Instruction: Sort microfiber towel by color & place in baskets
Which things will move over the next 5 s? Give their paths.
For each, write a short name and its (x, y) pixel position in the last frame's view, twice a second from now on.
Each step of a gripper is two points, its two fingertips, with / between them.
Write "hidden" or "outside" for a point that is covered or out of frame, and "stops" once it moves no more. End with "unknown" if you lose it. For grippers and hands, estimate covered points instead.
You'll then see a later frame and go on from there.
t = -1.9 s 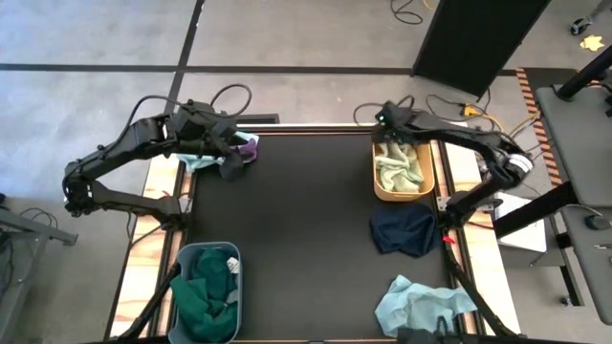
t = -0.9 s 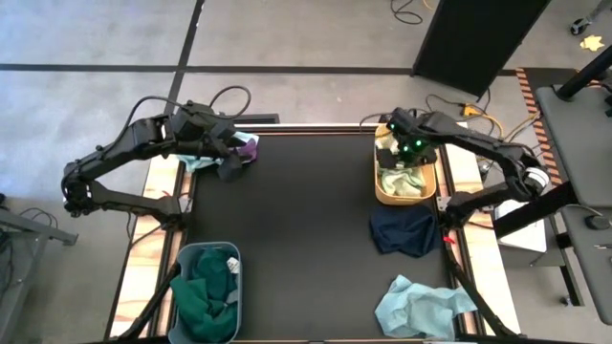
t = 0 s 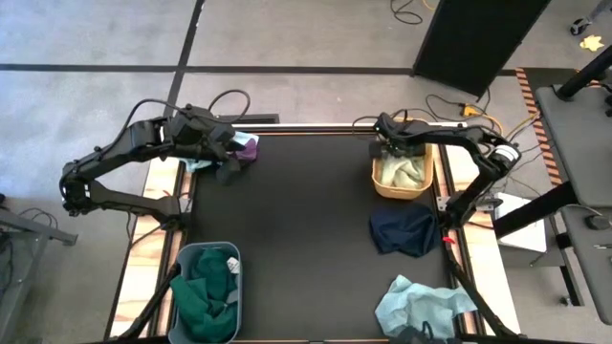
navy towel: (405, 229) (405, 229) (405, 229) (405, 229) (392, 230) (340, 220) (274, 208) (257, 216) (235, 242) (212, 268) (210, 281)
left gripper: (246, 147)/(239, 161) (245, 145)/(239, 159) (262, 151)/(258, 167) (288, 179)/(281, 196) (262, 193)/(257, 210) (256, 196)/(253, 214) (263, 194)/(259, 214) (259, 202)/(252, 222) (232, 225)/(226, 236) (205, 247)/(201, 250) (206, 274)/(202, 276)
right gripper: (390, 153)/(394, 156) (393, 139)/(398, 144) (384, 196)/(410, 161) (380, 232)/(381, 216) (365, 234)/(365, 226) (324, 222)/(324, 218) (274, 205)/(274, 201) (259, 196)/(261, 190) (261, 149)/(268, 138) (263, 102)/(275, 86) (301, 118)/(314, 102)

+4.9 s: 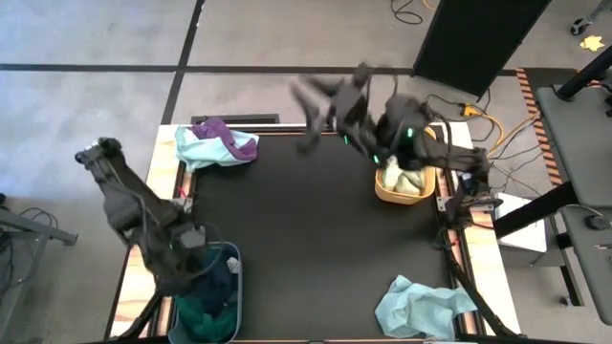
light blue towel: (421, 308) (421, 308) (421, 308) (421, 307) (415, 300) (408, 292) (408, 235) (407, 177) (404, 153) (406, 169) (406, 173)
left gripper: (204, 272)/(200, 274) (214, 282)/(210, 285) (219, 282)/(214, 285) (217, 283)/(210, 287) (209, 280)/(195, 286) (201, 276)/(178, 285) (182, 201)/(176, 212) (163, 126)/(175, 139) (157, 96)/(175, 110) (200, 148)/(207, 170) (225, 139)/(232, 162)
right gripper: (291, 87)/(301, 75) (343, 244)/(363, 210) (381, 323)/(382, 302) (396, 323)/(398, 312) (386, 308)/(388, 301) (369, 289)/(371, 284) (384, 224)/(386, 219) (399, 159)/(401, 154) (410, 131)/(411, 127) (401, 160)/(402, 156) (395, 167)/(396, 163)

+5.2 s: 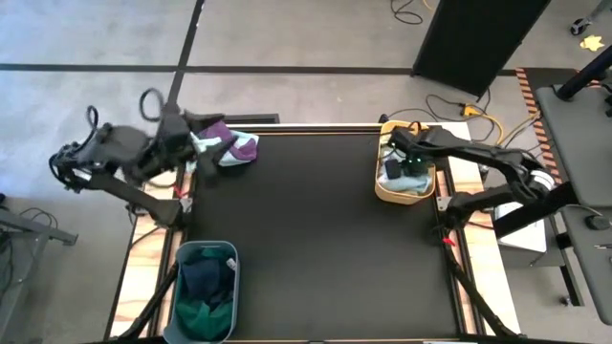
light blue towel: (211, 149) (211, 149) (211, 149) (211, 149) (211, 149) (212, 149) (213, 150) (241, 169) (286, 189) (309, 173) (319, 169)
purple towel: (226, 138) (226, 138) (226, 138) (226, 138) (226, 138) (226, 138) (227, 139) (244, 170) (280, 214) (319, 221) (319, 220)
left gripper: (227, 115)/(237, 137) (245, 119)/(254, 140) (244, 128)/(256, 147) (236, 133)/(250, 152) (221, 134)/(234, 150) (212, 136)/(222, 147) (214, 143)/(219, 148) (238, 155)/(240, 158) (278, 166)/(277, 168) (306, 157)/(305, 160) (306, 156)/(306, 160)
right gripper: (394, 162)/(396, 158) (394, 158)/(397, 154) (392, 160)/(394, 155) (393, 170)/(395, 165) (395, 170)/(397, 165) (394, 159)/(396, 152) (388, 149)/(393, 137) (364, 155)/(369, 138) (329, 169)/(332, 149) (305, 167)/(308, 152) (310, 159)/(311, 155)

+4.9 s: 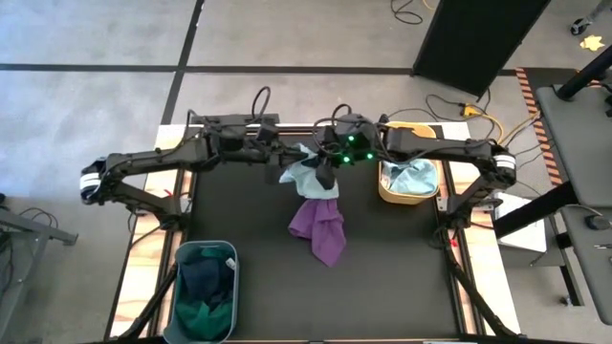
light blue towel: (312, 173) (348, 152) (383, 131) (410, 122) (403, 154) stops
left gripper: (308, 155)/(307, 158) (301, 162)/(300, 168) (294, 170)/(293, 177) (288, 174)/(288, 184) (288, 168)/(290, 178) (287, 169)/(289, 179) (285, 170)/(287, 180) (282, 171)/(284, 181) (281, 171)/(283, 182) (300, 172)/(298, 190) (314, 183)/(309, 205)
right gripper: (302, 163)/(303, 160) (343, 141)/(345, 137) (384, 119)/(386, 115) (415, 109)/(418, 106) (407, 143)/(410, 140) (403, 148)/(407, 145) (402, 152)/(406, 149) (408, 137)/(412, 134) (401, 154)/(404, 151) (405, 136)/(409, 133) (397, 134)/(400, 129)

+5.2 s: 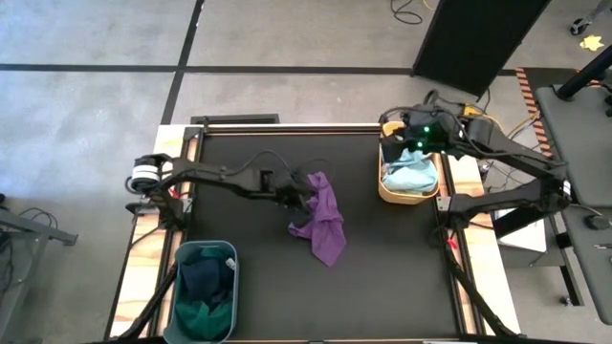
purple towel: (319, 220) (323, 224) (322, 225) (306, 227) (228, 283) (203, 300) (191, 280) (189, 284) (194, 287) (202, 291) (207, 292)
left gripper: (318, 190)/(312, 212) (323, 199)/(318, 219) (321, 209)/(318, 214) (296, 219)/(293, 223) (206, 270)/(203, 273) (180, 269)/(177, 272) (159, 241)/(155, 244) (159, 276)/(155, 279) (179, 291)/(176, 294) (205, 301)/(201, 304) (214, 307)/(208, 310)
right gripper: (390, 137)/(393, 132) (386, 139)/(388, 134) (380, 139)/(391, 126) (373, 148)/(382, 132) (377, 160)/(384, 144) (376, 171)/(384, 158) (374, 178)/(382, 167) (372, 183)/(380, 172) (372, 180)/(379, 170) stops

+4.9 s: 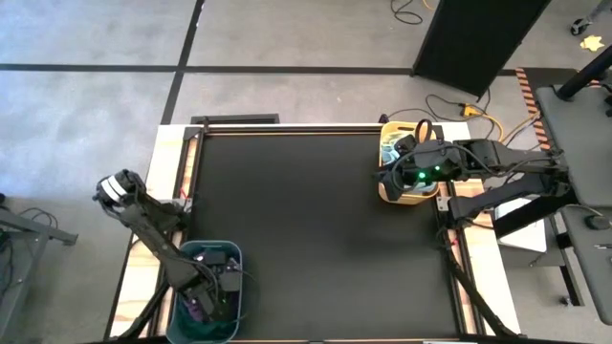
left gripper: (216, 307)/(211, 310) (205, 307)/(196, 312) (213, 301)/(205, 306) (200, 304)/(191, 309) (220, 244)/(209, 253) (260, 190)/(260, 204) (270, 178)/(271, 198) (249, 174)/(247, 195) (238, 176)/(240, 192) (236, 180)/(239, 196) (239, 184)/(242, 199)
right gripper: (371, 176)/(379, 166) (371, 176)/(379, 166) (369, 178)/(376, 169) (364, 183)/(369, 174) (330, 186)/(332, 179) (324, 188)/(325, 183) (340, 193)/(341, 189) (355, 203)/(355, 200) (368, 207)/(368, 203) (376, 207)/(376, 204) (385, 205)/(385, 202)

